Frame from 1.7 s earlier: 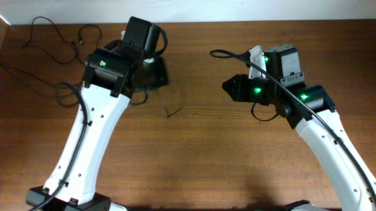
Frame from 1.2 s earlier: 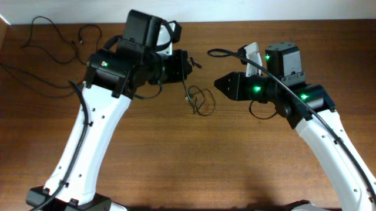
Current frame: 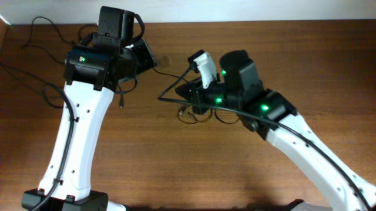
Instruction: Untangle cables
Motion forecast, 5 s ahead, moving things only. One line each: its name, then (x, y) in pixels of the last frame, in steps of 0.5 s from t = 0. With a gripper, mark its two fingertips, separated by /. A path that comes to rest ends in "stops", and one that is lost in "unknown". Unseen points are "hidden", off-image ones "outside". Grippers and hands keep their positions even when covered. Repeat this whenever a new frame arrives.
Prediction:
thin black USB cable: (189, 103) (186, 110) (192, 106) (192, 97) (192, 99) (197, 95) (204, 97) (205, 105) (201, 110) stops
robot's left gripper: (136, 64)/(151, 56) (135, 69)/(156, 58) (164, 79)/(179, 74) (176, 68)/(192, 68) (184, 56)/(197, 57) (189, 64)/(200, 64) (206, 56)/(210, 57) (205, 74)/(206, 74) (184, 84)/(184, 84) (189, 92)/(190, 92) (181, 92)/(199, 94)
robot's right gripper: (177, 90)/(177, 90) (178, 82)/(179, 82) (197, 63)/(197, 63) (193, 51)/(193, 51) (190, 56)/(190, 56) (205, 48)/(205, 48) (200, 51)/(200, 51) (245, 59)/(245, 59) (244, 64)/(250, 68) (207, 87)/(224, 71) (205, 77)/(205, 77)

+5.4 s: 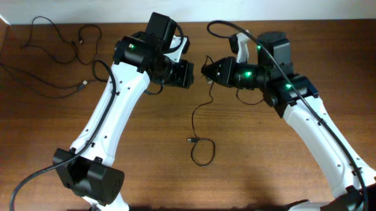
thin black USB cable: (202, 117) (205, 108) (218, 91) (235, 96) (242, 106) (243, 108) (242, 105) (226, 95) (148, 102) (82, 112) (53, 126)
robot's left gripper: (175, 78)/(193, 80) (179, 68)/(199, 69) (179, 73)/(198, 77) (192, 84)/(217, 96) (209, 85)/(230, 98) (229, 106)/(242, 120) (233, 113)/(233, 113) (223, 68)/(223, 68) (127, 58)/(127, 58) (61, 90)/(61, 90) (6, 130)/(8, 127)
robot's right gripper: (203, 70)/(203, 70) (199, 62)/(199, 62) (210, 48)/(210, 48) (267, 73)/(267, 73) (278, 81)/(298, 101) (279, 85)/(300, 106) (277, 87)/(297, 107) stops

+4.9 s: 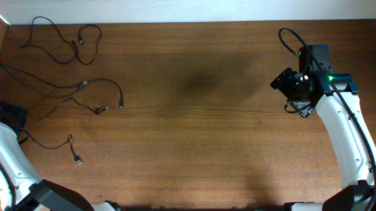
thin black USB cable: (53, 125) (52, 131) (51, 137) (37, 134) stops
robot's left gripper: (15, 125)/(16, 123) (5, 145)/(9, 136) (15, 167)/(23, 154) outside outside (21, 62)/(35, 39) (21, 62)/(35, 39) (21, 62)/(35, 39) (21, 62)/(35, 39) (21, 62)/(35, 39) (13, 82)/(38, 53)
robot's right gripper: (277, 85)/(297, 105) (275, 86)/(294, 105) (273, 87)/(294, 105) (273, 87)/(294, 106) (271, 89)/(295, 108) (300, 150)/(330, 168) (309, 154)/(340, 174) (293, 122)/(325, 129) (284, 125)/(317, 129) stops

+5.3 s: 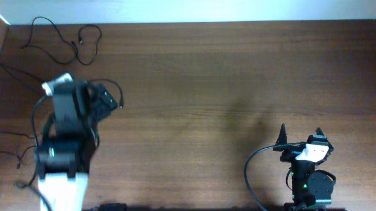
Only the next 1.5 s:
robot's left gripper: (69, 108)/(100, 89) (82, 128)/(116, 121) (94, 130)/(127, 128) (97, 129)/(129, 129)

